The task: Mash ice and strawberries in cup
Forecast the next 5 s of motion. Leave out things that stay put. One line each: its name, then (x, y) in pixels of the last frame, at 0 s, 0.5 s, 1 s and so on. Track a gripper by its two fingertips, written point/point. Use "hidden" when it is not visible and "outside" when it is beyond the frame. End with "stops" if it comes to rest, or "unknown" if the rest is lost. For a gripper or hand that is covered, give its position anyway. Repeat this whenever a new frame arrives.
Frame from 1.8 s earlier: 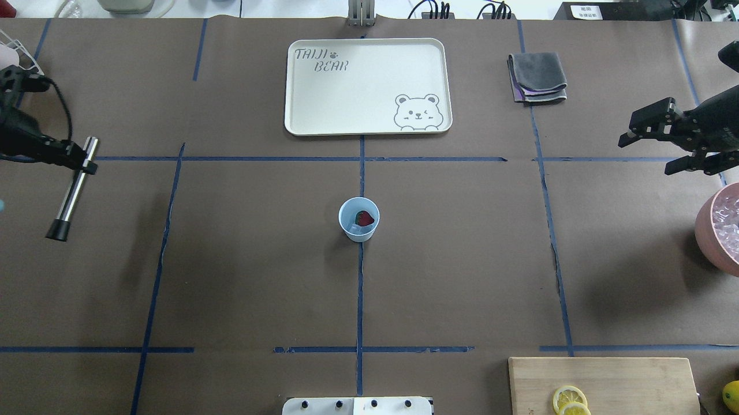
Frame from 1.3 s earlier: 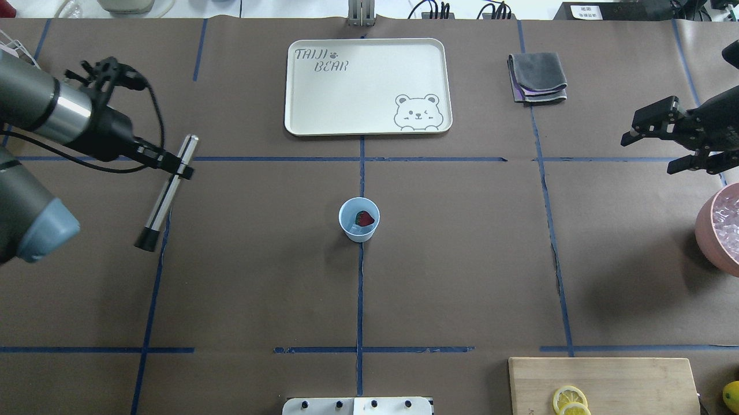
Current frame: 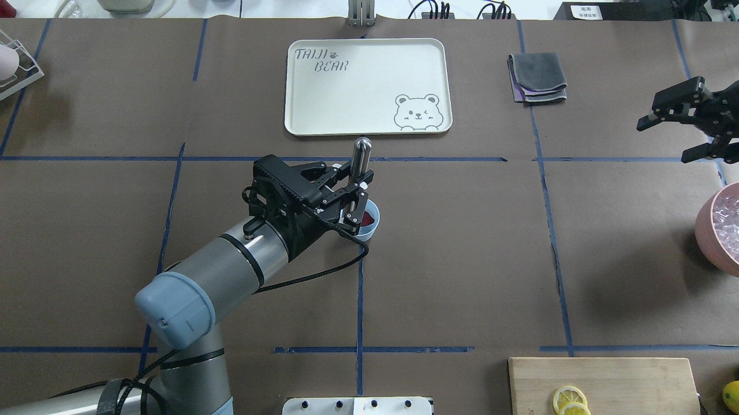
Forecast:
steel muddler with black tip: (357, 186) (360, 184) (363, 183) (366, 183) (367, 185) (367, 188) (362, 165) (350, 135) (265, 124) (163, 146) (53, 180)
robot's left gripper: (363, 158)/(377, 168) (372, 149)/(386, 158) (369, 154)/(383, 162) (367, 159)/(380, 167) (367, 164)/(380, 172) (368, 165)/(381, 173) (388, 143)/(402, 152) (324, 100)/(339, 114) (255, 111)/(268, 124) (159, 129)/(173, 138) (52, 157)/(67, 162)

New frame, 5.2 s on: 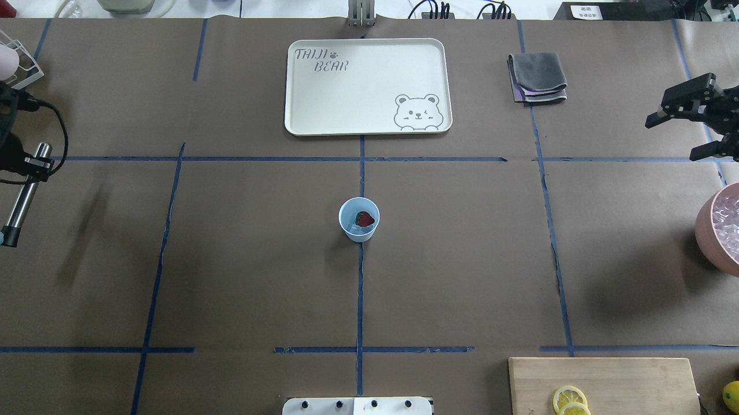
steel muddler with black tip: (27, 194) (19, 204) (9, 211) (2, 214) stops
robot's left gripper: (33, 173)/(48, 177) (17, 194)/(31, 196) (8, 201)/(23, 202) outside/(24, 194) outside outside outside outside outside outside outside
robot's right gripper: (647, 125)/(689, 155) (648, 125)/(690, 155) (648, 125)/(690, 155) (651, 124)/(692, 154) (690, 134)/(734, 157) outside outside outside stops

